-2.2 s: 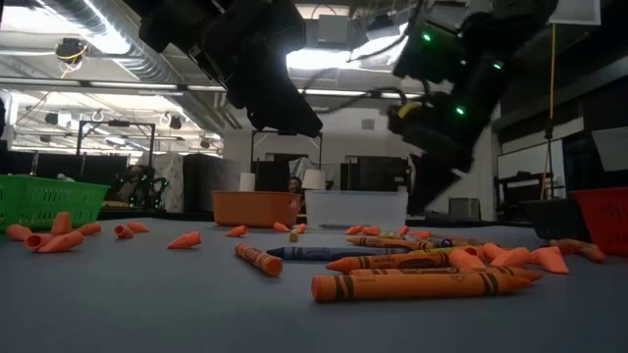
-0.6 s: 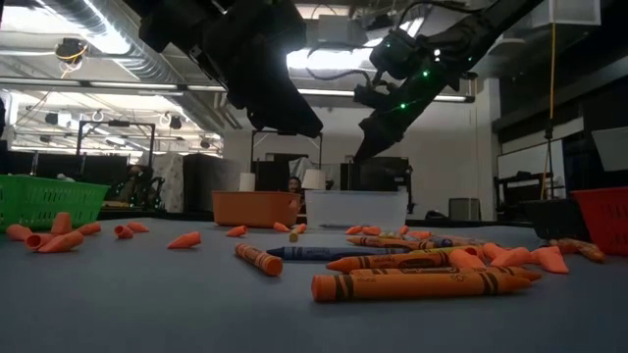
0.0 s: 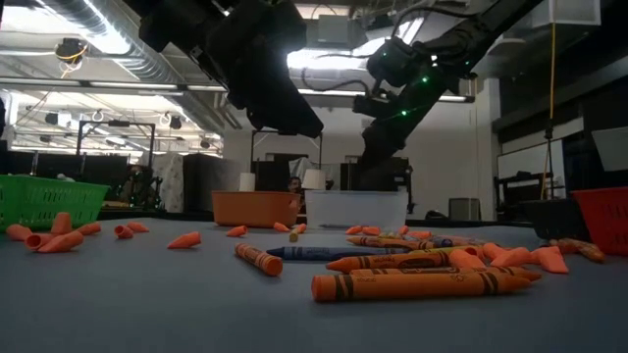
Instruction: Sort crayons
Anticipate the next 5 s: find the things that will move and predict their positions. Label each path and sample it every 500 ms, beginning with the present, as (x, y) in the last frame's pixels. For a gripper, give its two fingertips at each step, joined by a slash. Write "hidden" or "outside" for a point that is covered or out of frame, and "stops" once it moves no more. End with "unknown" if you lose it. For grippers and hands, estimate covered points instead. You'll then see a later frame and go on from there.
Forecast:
blue crayon: (337, 254) (337, 254) (337, 254) (337, 254) (337, 254) (338, 251) (351, 221) (370, 150) (355, 136) (345, 136) hidden
dark blue crayon: (357, 173) (345, 203) (335, 227) stops
robot's left gripper: (320, 134)/(321, 128) (313, 119)/(311, 107) (323, 188)/(319, 180) (313, 259)/(311, 262) (313, 259)/(312, 262) (312, 260)/(312, 260) (333, 210)/(333, 210) (357, 157)/(357, 157) (346, 141)/(346, 141) (336, 139)/(337, 139) (334, 140)/(337, 140)
robot's right gripper: (358, 172)/(362, 169) (367, 180)/(370, 177) (364, 179)/(366, 177) (364, 179)/(366, 178) (368, 172)/(371, 170) (408, 132)/(407, 136) (441, 104)/(434, 114) (457, 97)/(448, 107) (459, 95)/(448, 104) (451, 98)/(442, 106) (420, 109)/(411, 114)

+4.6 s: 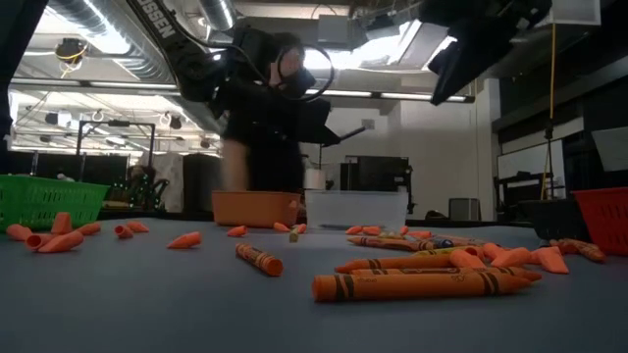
blue crayon: (343, 137) hidden hidden hidden (341, 227) stops
teal crayon: (438, 243) (438, 243) (438, 243) (438, 243) (438, 243) (438, 243) (434, 244) (423, 244) (413, 240) (407, 230) (465, 186)
orange crayon: (258, 259) (258, 259) (258, 259) (258, 259) (258, 259) (258, 259) (258, 259) (258, 259) (258, 259) (257, 258) (245, 259)
orange crayon: (385, 243) (385, 243) (385, 243) (385, 243) (385, 243) (383, 244) (367, 245) (335, 247) (301, 249) (258, 253) (245, 253)
yellow-green crayon: (294, 235) (294, 235) (294, 235) (294, 235) (294, 235) (294, 235) (294, 235) (294, 235) (287, 235) (250, 235) (247, 234)
yellow crayon: (392, 238) (392, 238) (392, 238) (392, 238) (392, 238) (392, 238) (390, 238) (374, 238) (334, 237) (261, 235) (260, 235)
peach crayon: (457, 240) (457, 240) (457, 240) (457, 240) (457, 240) (457, 240) (459, 241) (472, 241) (497, 241) (517, 242) (517, 242)
robot's left gripper: (336, 139)/(337, 139) (334, 140)/(337, 141) (330, 152)/(334, 152) stops
robot's right gripper: (442, 96)/(434, 104) (420, 118)/(410, 122) (426, 180)/(410, 179) (407, 220)/(387, 217) (414, 218)/(391, 216) (411, 227)/(388, 224) (416, 238)/(391, 234) (418, 251)/(393, 247) (408, 251)/(406, 251) (406, 231)/(401, 230) (461, 189)/(459, 190)

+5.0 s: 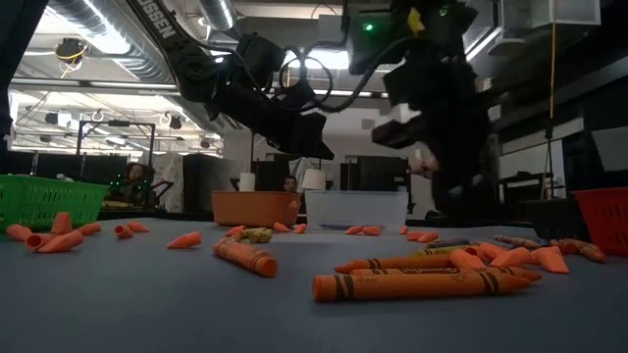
teal crayon: (465, 186) (498, 128) hidden hidden hidden hidden hidden hidden hidden hidden hidden
yellow crayon: (260, 235) (260, 235) (260, 235) (260, 235) (260, 235) (260, 235) (260, 235) (260, 235) (260, 235) (253, 235) (246, 235)
orange eraser cap: (237, 231) (237, 231) (237, 231) (237, 231) (237, 231) (237, 231) (237, 231) (237, 231) (237, 231) (229, 231) (222, 231)
robot's left gripper: (329, 155)/(332, 156) (326, 160)/(330, 161) (327, 160)/(330, 161) (327, 160)/(331, 160) (327, 160)/(331, 160) (338, 158)/(341, 157) (352, 158)/(355, 156) (326, 199)/(330, 195) (298, 213)/(304, 205) (267, 231)/(275, 223) (266, 232)/(275, 225)
robot's right gripper: (461, 189)/(459, 190) (498, 132)/(496, 133) (533, 157)/(531, 157) (554, 167)/(553, 167) (582, 170)/(581, 170) (584, 171)/(576, 170) (585, 171)/(576, 169) (584, 171)/(575, 169) (573, 170)/(565, 169) stops

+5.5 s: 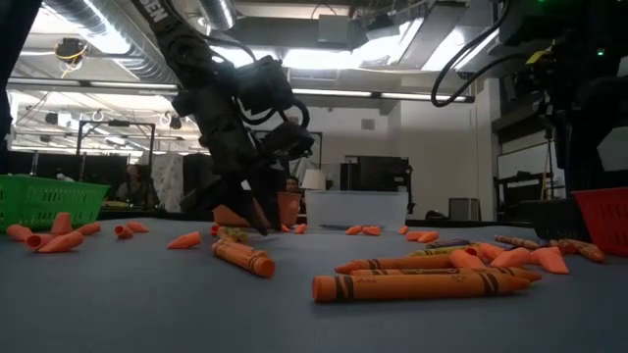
yellow-green crayon: (229, 233) (226, 233) (226, 233) (226, 233) (222, 233) (214, 232) (211, 207) (134, 164) (76, 136) hidden hidden
orange eraser cap: (215, 230) (215, 230) (215, 230) (215, 230) (211, 230) (201, 230) stops
robot's left gripper: (269, 234)/(278, 229) (253, 198)/(262, 192) (219, 211)/(229, 208) (218, 223)/(229, 221) (219, 235)/(230, 232) (220, 234)/(224, 234) (226, 219)/(227, 219) (170, 157)/(171, 156) (74, 145)/(75, 145) (73, 145)/(78, 146) (78, 146)/(87, 147)
robot's right gripper: (573, 170)/(565, 169) (572, 170)/(563, 169) (557, 168)/(550, 167) (543, 165)/(536, 165) (540, 164)/(532, 164) (538, 164)/(530, 163) (537, 164)/(530, 163) (534, 163)/(526, 162) (502, 150)/(496, 151) (489, 141)/(484, 143) (489, 141)/(484, 143)

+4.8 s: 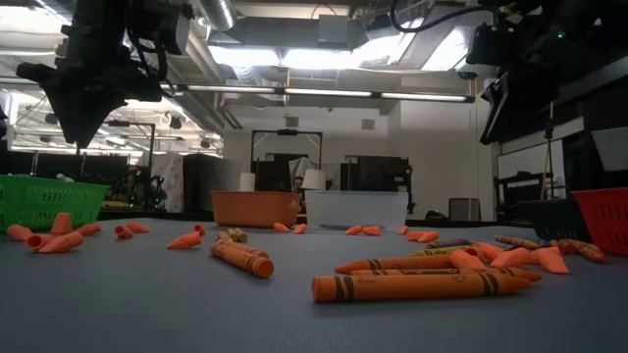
orange crayon: (242, 260) (242, 260) (242, 260) (242, 260) (242, 260) (242, 260) (242, 260) (242, 260) (242, 260) (226, 257) (218, 253)
robot's left gripper: (72, 145)/(82, 147) (84, 147)/(94, 148) (120, 150)/(129, 149) (172, 142)/(180, 139) (196, 130)/(203, 127) (237, 127)/(242, 122) (291, 141)/(291, 133) (280, 158)/(274, 147) (254, 249)/(246, 247) (226, 269)/(214, 271) (227, 268)/(225, 268)
robot's right gripper: (489, 141)/(484, 143) (493, 138)/(485, 142) (483, 130)/(473, 133) (476, 166)/(463, 166) (463, 185)/(449, 185) (456, 194)/(441, 194) stops

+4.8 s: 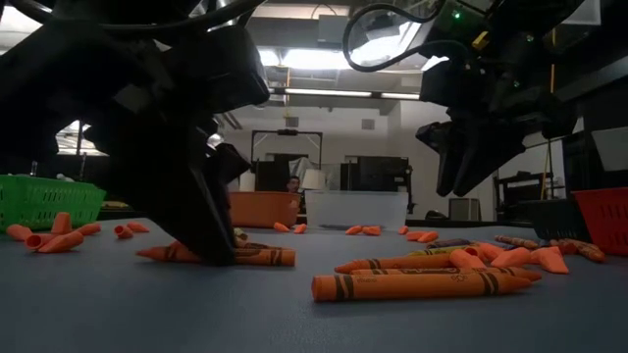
orange crayon: (217, 256) (219, 248) (116, 130) hidden hidden hidden hidden hidden hidden hidden hidden
robot's left gripper: (229, 268)/(222, 269) (227, 247)/(225, 247) (127, 136)/(127, 134) outside outside outside (35, 130)/(45, 125) (200, 78)/(205, 68) (283, 102)/(281, 94) (259, 228)/(249, 227) (250, 257)/(236, 259)

